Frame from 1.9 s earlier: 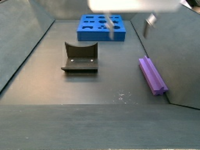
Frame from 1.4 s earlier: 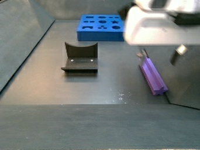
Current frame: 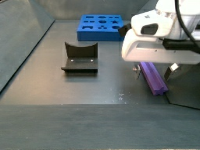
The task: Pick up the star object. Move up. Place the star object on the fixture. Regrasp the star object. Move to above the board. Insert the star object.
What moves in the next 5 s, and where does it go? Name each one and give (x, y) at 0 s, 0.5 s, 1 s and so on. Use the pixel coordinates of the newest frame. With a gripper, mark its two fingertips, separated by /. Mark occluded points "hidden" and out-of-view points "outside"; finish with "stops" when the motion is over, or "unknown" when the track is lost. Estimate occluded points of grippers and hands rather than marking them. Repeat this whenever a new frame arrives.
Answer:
purple star peg: (153, 75) (150, 76) (148, 75) (143, 75) (141, 74) (140, 72) (142, 64) (146, 51) (152, 35) (149, 23) (131, 19)
gripper: (138, 77)/(164, 78) (131, 84)/(156, 85) (130, 84)/(155, 85) (136, 82)/(146, 82) (134, 81)/(145, 81) (133, 80)/(144, 81) (135, 72)/(146, 72) (137, 60)/(150, 60) (141, 44)/(155, 45) (143, 31)/(158, 32) (123, 27)/(135, 27)

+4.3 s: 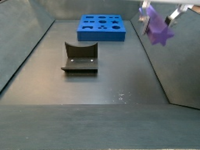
purple star peg: (156, 24) (138, 21) (121, 17) (109, 16) (98, 12) (88, 12) (82, 21) (80, 36) (81, 46) stops
gripper: (145, 34)/(159, 35) (130, 28)/(143, 29) (114, 25)/(126, 26) (102, 24)/(113, 25) (92, 20)/(104, 21) (82, 20)/(95, 19) (74, 23)/(87, 23) (75, 44)/(86, 44) (75, 54)/(85, 54) (69, 55)/(92, 55) (65, 40)/(90, 40)

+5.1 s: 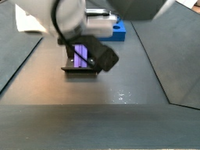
gripper: (65, 38)/(90, 38) (61, 19)/(88, 19) outside outside outside outside outside outside outside (68, 15)/(93, 13) (70, 32)/(93, 30)

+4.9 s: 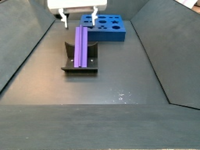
purple star peg: (81, 47) (82, 46) (82, 34) (85, 17) (88, 2) hidden hidden hidden hidden hidden hidden
gripper: (70, 29)/(93, 27) (76, 37)/(86, 36) (78, 24)/(89, 23) (80, 5)/(92, 5) outside outside outside outside outside outside outside

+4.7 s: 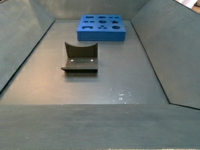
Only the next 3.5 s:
purple star peg: hidden hidden (115, 4) (115, 6) (115, 8) (115, 10) (115, 12) (116, 13)
gripper: outside outside outside outside outside outside (112, 3)/(118, 5) (113, 8)/(119, 9)

